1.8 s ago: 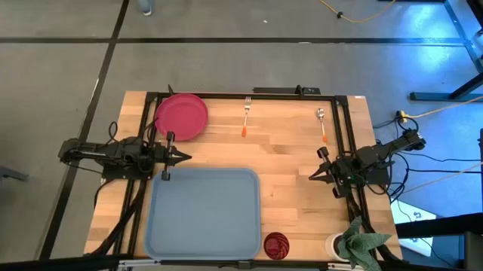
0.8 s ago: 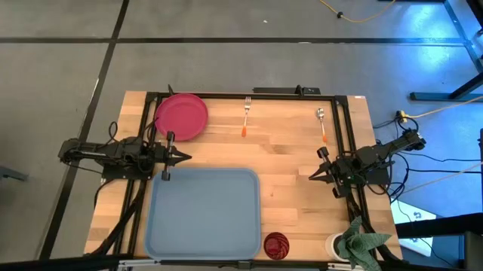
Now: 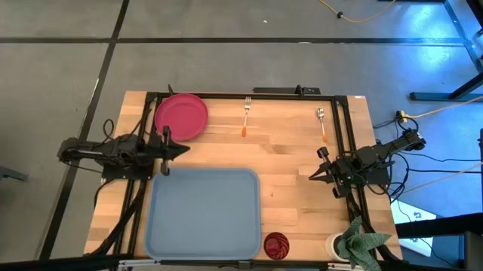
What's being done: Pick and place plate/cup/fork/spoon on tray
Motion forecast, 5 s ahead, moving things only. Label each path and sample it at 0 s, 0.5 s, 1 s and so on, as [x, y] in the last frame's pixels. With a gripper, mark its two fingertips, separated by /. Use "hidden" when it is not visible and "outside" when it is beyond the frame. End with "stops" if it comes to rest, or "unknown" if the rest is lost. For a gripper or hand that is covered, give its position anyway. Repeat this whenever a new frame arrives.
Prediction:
robot's left gripper: [190, 148]/[190, 148] [190, 140]/[190, 140] [190, 136]/[190, 136] [192, 136]/[192, 136] [192, 136]/[193, 137] [190, 132]/[193, 134] [195, 134]/[197, 136] [194, 134]/[196, 137] stops
robot's right gripper: [309, 179]/[309, 178] [309, 179]/[309, 178] [308, 172]/[308, 170] [306, 154]/[306, 153] [298, 156]/[298, 154] stops

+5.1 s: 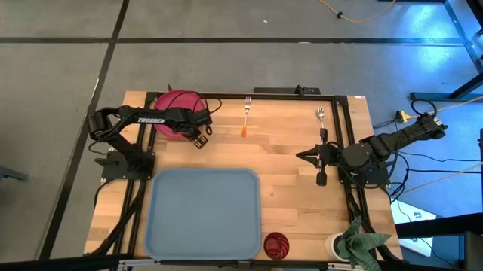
pink plate: [180, 114] [180, 114] [181, 117] [194, 127] [198, 157] [205, 190] [208, 203] [209, 206] [209, 211] stops
robot's left gripper: [191, 132]/[194, 134] [191, 134]/[193, 136] [194, 136]/[194, 136] [204, 147]/[204, 148] [198, 184]/[198, 184] [201, 222]/[201, 222] [204, 234]/[204, 234] [205, 237]/[204, 239] [205, 242]/[205, 245] stops

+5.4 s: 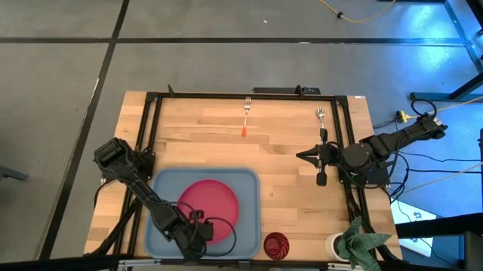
pink plate: [208, 212] [208, 212] [208, 212] [208, 212] [208, 212] [208, 211] [212, 206] [215, 199] [218, 192] stops
blue tray: [203, 213] [203, 213] [203, 213] [203, 213] [203, 213] [203, 213] [208, 208] [212, 201] [214, 194] stops
robot's left gripper: [206, 240]/[206, 245] [209, 229]/[208, 234] [196, 195]/[196, 195] [177, 183]/[177, 183] [171, 181]/[171, 181] [177, 180]/[177, 180] [184, 173]/[184, 173] [196, 160]/[196, 160] [203, 148]/[203, 148] [209, 151]/[209, 151] [207, 158]/[207, 158]
robot's right gripper: [296, 156]/[296, 155] [296, 156]/[296, 155] [294, 157]/[294, 155] [286, 156]/[286, 155] [282, 168]/[282, 166] [281, 167]/[281, 166] [280, 165]/[280, 164] [280, 165]/[280, 164] [280, 165]/[281, 164] [275, 176]/[276, 175] [263, 178]/[263, 178]

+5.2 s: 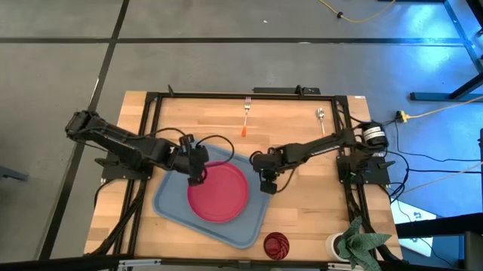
pink plate: [218, 191] [224, 184] [230, 178] [234, 172] stops
blue tray: [214, 193] [220, 186] [225, 178] [229, 173] stops
robot's right gripper: [263, 175]/[263, 174] [263, 165]/[264, 164] [268, 148]/[268, 147] [272, 136]/[272, 135] [265, 156]/[265, 155] [287, 200]/[287, 199] [285, 217]/[285, 216] [276, 207]/[276, 206] [276, 207]/[275, 205] [277, 211]/[277, 207] [277, 210]/[277, 209]

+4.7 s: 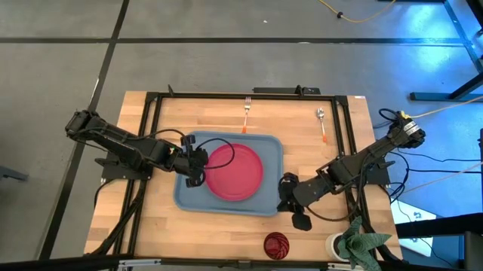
robot's right gripper: [278, 211]/[278, 210] [278, 211]/[277, 207] [283, 217]/[281, 212] [292, 215]/[291, 210] [278, 232]/[277, 227] stops

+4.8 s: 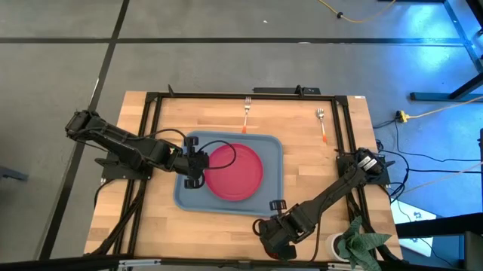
dark red cup: [276, 245] [276, 242] [275, 235] [273, 209] [266, 175] [264, 154] [269, 147] [271, 141] [274, 140] [273, 146] [271, 147]
robot's right gripper: [275, 234]/[274, 229] [273, 230]/[273, 227] [270, 229]/[270, 229] [273, 193]/[273, 193] [266, 160]/[266, 159] [267, 138]/[267, 137] [272, 138]/[272, 137] [276, 132]/[276, 132] [278, 133]/[279, 133] [277, 138]/[277, 138] [274, 139]/[275, 138]

